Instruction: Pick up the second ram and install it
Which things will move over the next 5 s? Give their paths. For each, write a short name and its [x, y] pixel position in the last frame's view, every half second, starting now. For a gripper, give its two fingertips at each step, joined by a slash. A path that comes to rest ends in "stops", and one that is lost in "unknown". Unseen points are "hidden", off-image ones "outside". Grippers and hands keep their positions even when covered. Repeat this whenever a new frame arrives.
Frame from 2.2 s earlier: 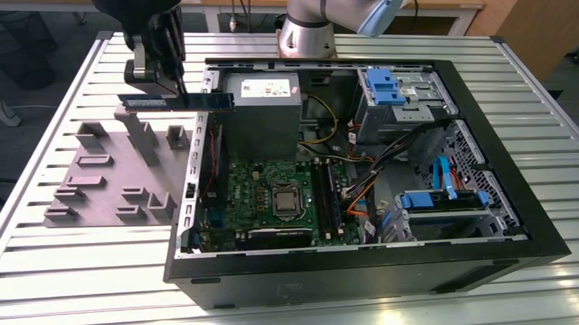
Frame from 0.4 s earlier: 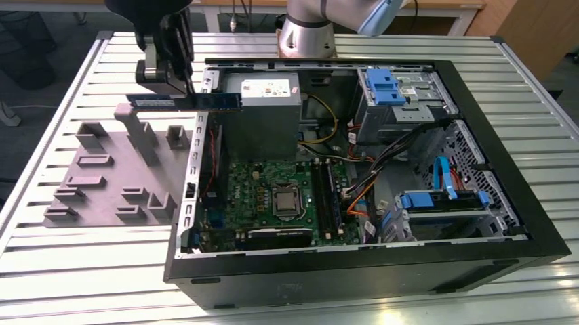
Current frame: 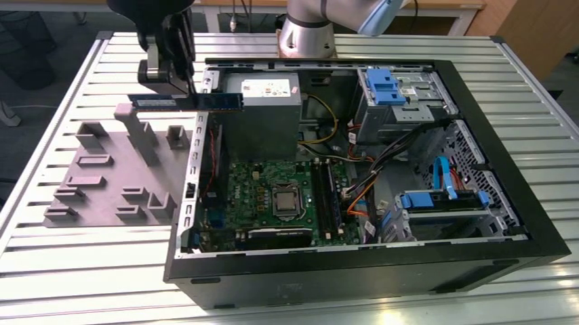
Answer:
blue RAM stick: [186, 102] [188, 102] [190, 102] [192, 102] [195, 102] [197, 102] [199, 102] [202, 102] [204, 102] stops
gripper: [188, 106]/[188, 108] [190, 106]/[190, 108] [192, 106]/[191, 108] [194, 106]/[193, 108] [196, 106]/[196, 108] [199, 106]/[199, 108] [201, 106]/[201, 108] [203, 106]/[203, 108] [205, 106]/[205, 108] stops

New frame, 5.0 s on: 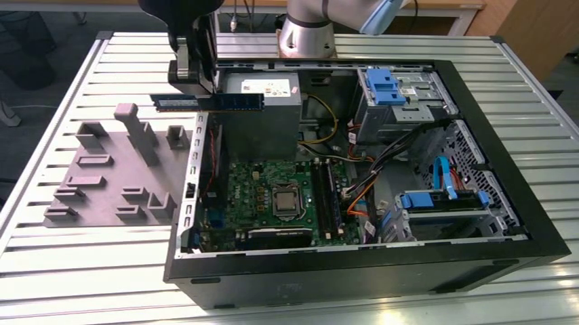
blue RAM stick: [208, 102] [210, 102] [212, 102] [213, 102] [214, 102] [215, 103] [217, 103] [220, 103] [222, 103] stops
gripper: [209, 106]/[209, 108] [211, 106]/[210, 109] [212, 106]/[212, 109] [215, 106]/[214, 109] [215, 106]/[215, 109] [215, 106]/[215, 109] [217, 106]/[217, 109] [221, 107]/[220, 109] [223, 107]/[223, 109] stops

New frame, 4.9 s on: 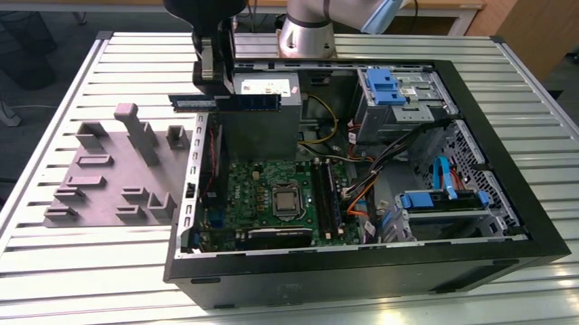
blue RAM stick: [226, 103] [227, 103] [228, 103] [229, 103] [230, 103] [231, 103] [232, 103] [233, 103] [233, 103] [237, 103] [242, 103]
gripper: [226, 107]/[226, 109] [227, 107]/[227, 109] [228, 107]/[228, 109] [229, 107]/[229, 109] [230, 107]/[230, 109] [231, 107]/[231, 109] [232, 107]/[232, 109] [233, 107]/[233, 109] [233, 107]/[233, 109] [236, 107]/[235, 109] [239, 107]/[239, 109]

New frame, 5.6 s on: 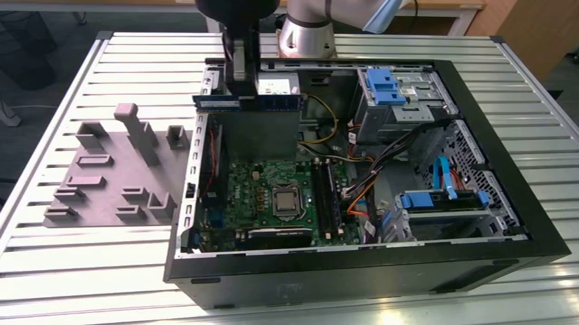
blue RAM stick: [248, 103] [262, 104] [280, 104] [299, 104] [317, 104] [331, 105] [340, 105] [349, 105] [358, 105] [363, 106] [363, 106]
gripper: [248, 107]/[248, 109] [261, 107]/[261, 109] [279, 107]/[279, 110] [297, 108]/[297, 110] [314, 108]/[314, 110] [331, 108]/[331, 111] [348, 109]/[348, 111] [359, 109]/[359, 111] stops

